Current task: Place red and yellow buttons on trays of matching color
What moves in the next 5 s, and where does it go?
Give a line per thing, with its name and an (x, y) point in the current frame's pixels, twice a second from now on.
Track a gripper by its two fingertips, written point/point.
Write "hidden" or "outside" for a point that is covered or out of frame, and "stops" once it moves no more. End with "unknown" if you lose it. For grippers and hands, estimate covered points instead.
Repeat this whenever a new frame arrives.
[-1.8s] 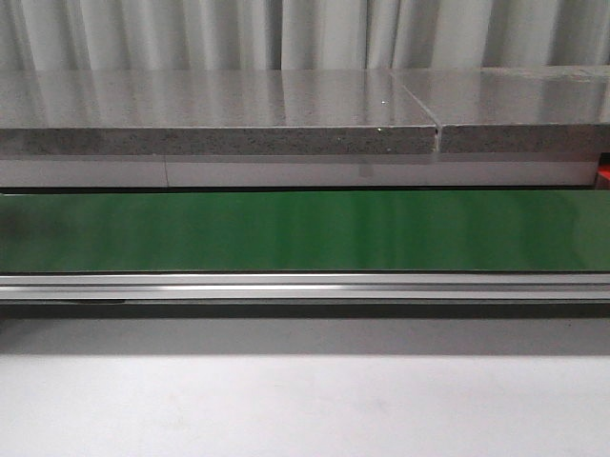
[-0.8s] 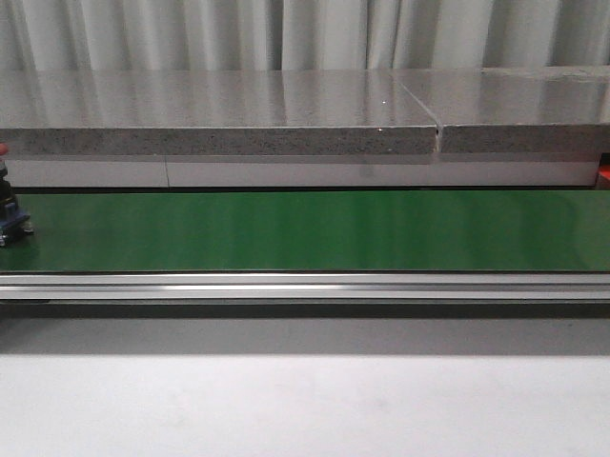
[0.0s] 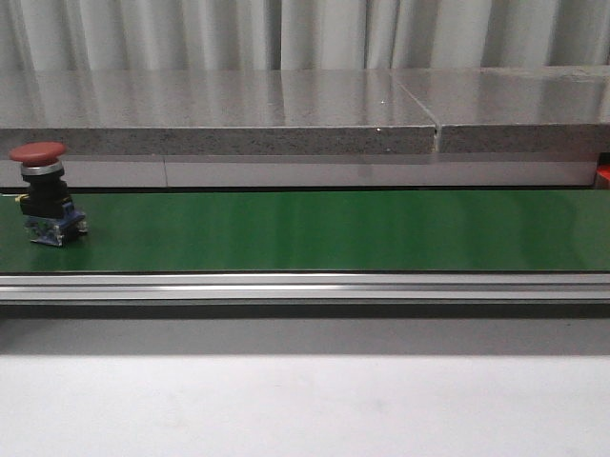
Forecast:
red mushroom push button: (48, 194) (85, 194) (121, 193) (156, 193) (192, 193) (226, 193) (262, 192) (298, 192) (335, 192) (371, 192) (405, 192)
yellow mushroom push button: hidden hidden hidden hidden hidden hidden hidden hidden (12, 194) (37, 194) (68, 193)

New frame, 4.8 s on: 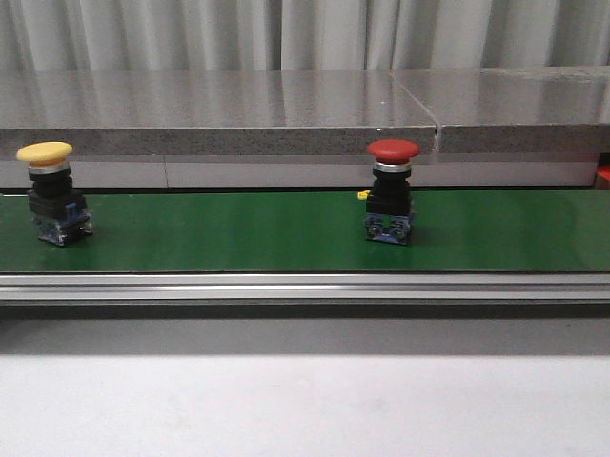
red mushroom push button: (391, 192) (427, 191) (464, 191) (501, 191) (539, 182) (586, 134) hidden hidden hidden hidden hidden
yellow mushroom push button: (54, 193) (89, 193) (124, 193) (159, 193) (195, 192) (230, 192) (264, 192) (299, 192) (333, 191) (368, 191) (401, 191)
robot's right gripper: outside outside (592, 137)/outside (540, 168)/(605, 172) (506, 175)/(562, 176) (526, 144)/(556, 146) outside outside outside outside outside

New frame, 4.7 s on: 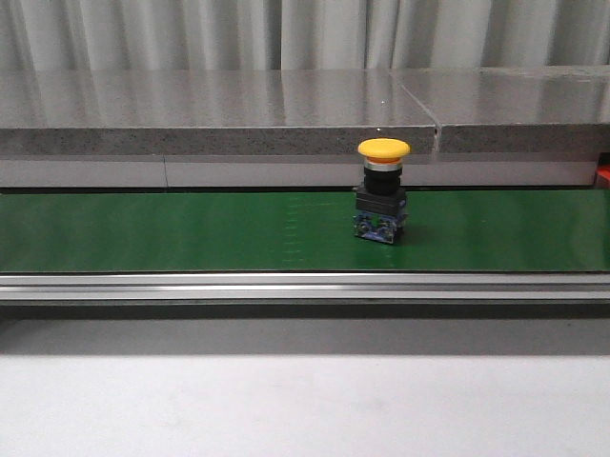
yellow mushroom push button: (382, 191) (414, 191) (451, 190) (488, 190) (525, 190) (563, 188) (594, 169) hidden hidden hidden hidden
robot's right gripper: outside outside outside outside (558, 119)/(607, 128) (534, 166)/(574, 173) (552, 159)/(582, 167) outside outside outside outside

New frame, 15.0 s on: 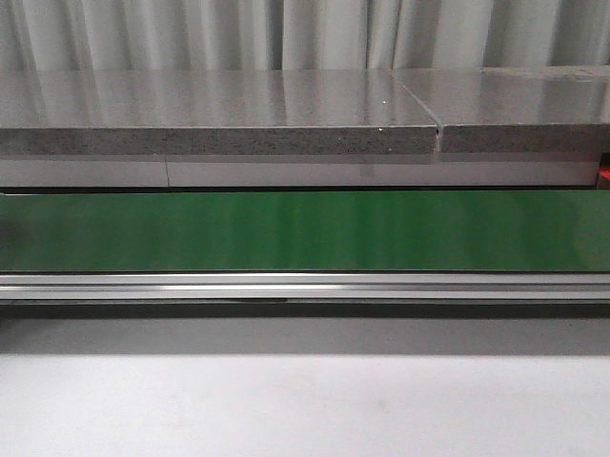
red mushroom push button: hidden hidden (5, 190) (25, 188) (57, 187) (92, 187) (126, 187) (163, 186) (197, 186) (233, 186) (268, 186)

